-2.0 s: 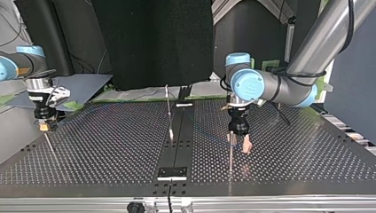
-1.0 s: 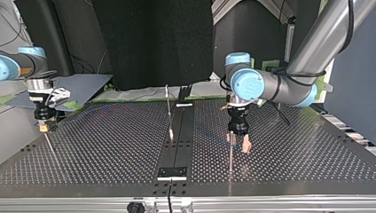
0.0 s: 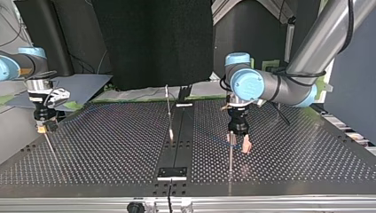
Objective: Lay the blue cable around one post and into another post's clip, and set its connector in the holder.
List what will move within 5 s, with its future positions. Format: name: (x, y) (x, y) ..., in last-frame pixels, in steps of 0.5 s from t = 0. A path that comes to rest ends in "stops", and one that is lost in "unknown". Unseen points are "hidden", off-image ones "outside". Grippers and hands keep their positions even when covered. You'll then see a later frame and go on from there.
robot's left gripper: (238, 140) (236, 138) (235, 140) (239, 137) (238, 130) (235, 125) (249, 120) (261, 120) (266, 115) (257, 118) (253, 118)

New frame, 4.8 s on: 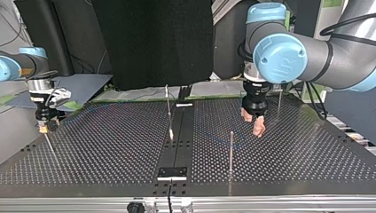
robot's left gripper: (253, 118) (253, 118) (258, 119) (264, 122) (255, 126) (249, 128) (248, 128) (243, 123) (227, 109) (219, 97) (217, 85)

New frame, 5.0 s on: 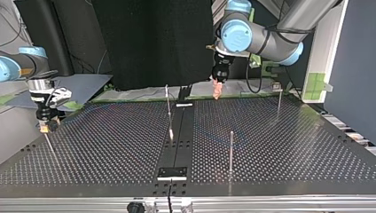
robot's left gripper: (217, 85) (218, 76) (220, 65) (217, 57) (215, 63) (215, 68) (219, 70) (221, 69) stops
robot's right gripper: (50, 126) (50, 126) (50, 126) (50, 126) (50, 126) (51, 126) (51, 126) (51, 126) (53, 126) (54, 126) (58, 126)

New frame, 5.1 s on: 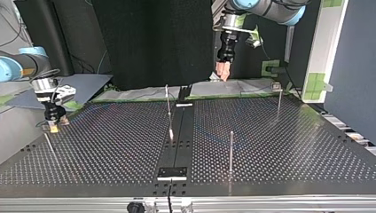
robot's left gripper: (223, 69) (223, 69) (224, 70) (225, 70) (225, 70) (225, 69) (230, 59) (227, 54) stops
robot's right gripper: (59, 126) (65, 125) (67, 122) (66, 120) (73, 114) (89, 109) (107, 102) (127, 96) (143, 90) (156, 82) (168, 74)

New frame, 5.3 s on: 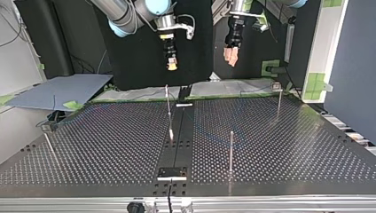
robot's right gripper: (172, 64) (183, 50) (191, 37) (181, 48) stops

